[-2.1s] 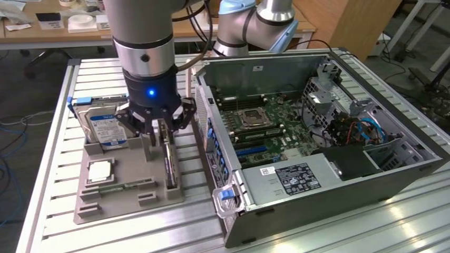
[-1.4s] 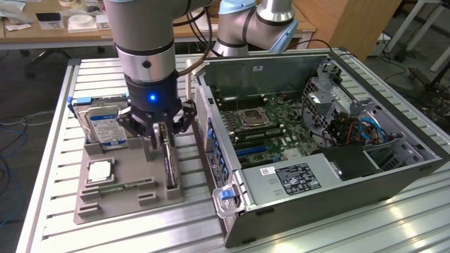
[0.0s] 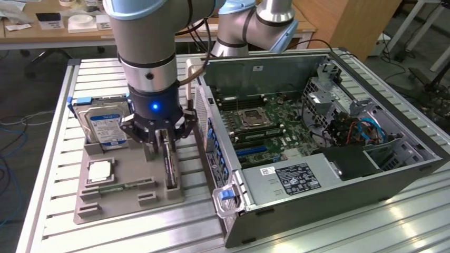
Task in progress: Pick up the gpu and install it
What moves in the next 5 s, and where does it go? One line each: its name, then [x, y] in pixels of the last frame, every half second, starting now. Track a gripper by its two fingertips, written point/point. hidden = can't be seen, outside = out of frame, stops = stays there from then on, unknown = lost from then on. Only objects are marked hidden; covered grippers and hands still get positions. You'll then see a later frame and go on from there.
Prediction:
gripper: [173, 149]/[158, 151] [174, 151]/[158, 153] [175, 152]/[159, 154] [175, 153]/[160, 155] [175, 155]/[160, 157] stops

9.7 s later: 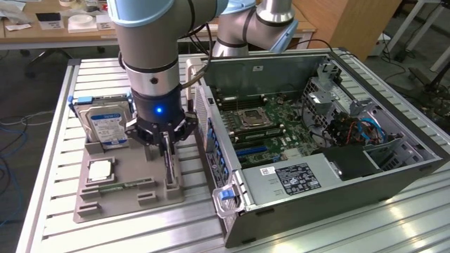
graphics card: [168, 155] [168, 151] [167, 148] [167, 145] [166, 143] [166, 141] [166, 138] [165, 136] [165, 132] [164, 127] [164, 123]
gripper: [171, 151]/[163, 152] [171, 146]/[163, 147] [171, 144]/[162, 145] [170, 141]/[162, 143] [170, 139]/[162, 140] [170, 136]/[161, 137] [170, 134]/[161, 135] [169, 131]/[160, 132] [169, 127]/[160, 128] [169, 122]/[159, 123] [168, 117]/[158, 118]

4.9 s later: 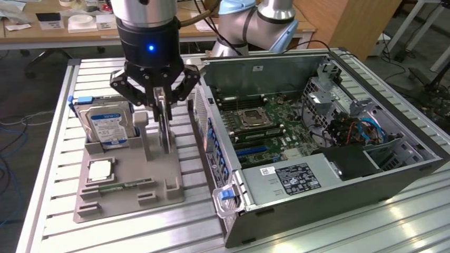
graphics card: [164, 124] [164, 122] [164, 121] [163, 120] [163, 117] [163, 113] [162, 112] [162, 110] [162, 106] [161, 101] [161, 97]
gripper: [168, 118]/[158, 119] [168, 115]/[158, 116] [168, 115]/[158, 116] [168, 114]/[158, 115] [167, 111]/[158, 112] [167, 108]/[157, 109] [167, 106]/[157, 107] [167, 106]/[157, 107] [167, 102]/[156, 103] [166, 96]/[155, 97] [165, 91]/[155, 92]

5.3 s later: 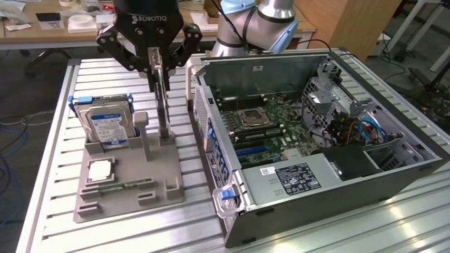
graphics card: [160, 95] [160, 95] [160, 95] [160, 95] [160, 94] [161, 94] [162, 94] [164, 93] [167, 93] [171, 92] [174, 92]
gripper: [165, 89]/[154, 90] [165, 88]/[154, 89] [165, 88]/[154, 89] [165, 88]/[154, 89] [165, 87]/[154, 88] [165, 87]/[154, 88] [165, 87]/[155, 88] [168, 87]/[157, 88] [171, 87]/[160, 88] [175, 86]/[164, 87] [178, 86]/[167, 87]

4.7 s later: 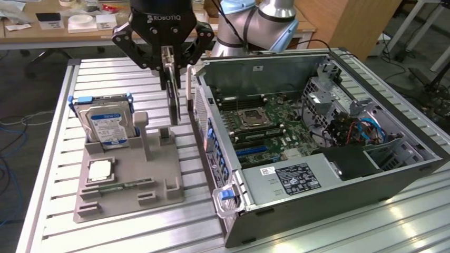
graphics card: [172, 92] [176, 92] [179, 91] [183, 91] [186, 90] [189, 89] [193, 89] [197, 88] [200, 88] [204, 87] [208, 86]
gripper: [176, 86]/[165, 87] [179, 86]/[168, 87] [182, 86]/[171, 87] [185, 85]/[175, 86] [188, 85]/[178, 86] [192, 84]/[181, 85] [195, 84]/[185, 85] [198, 83]/[188, 84] [201, 83]/[191, 83] [205, 82]/[195, 83] [209, 81]/[199, 82]

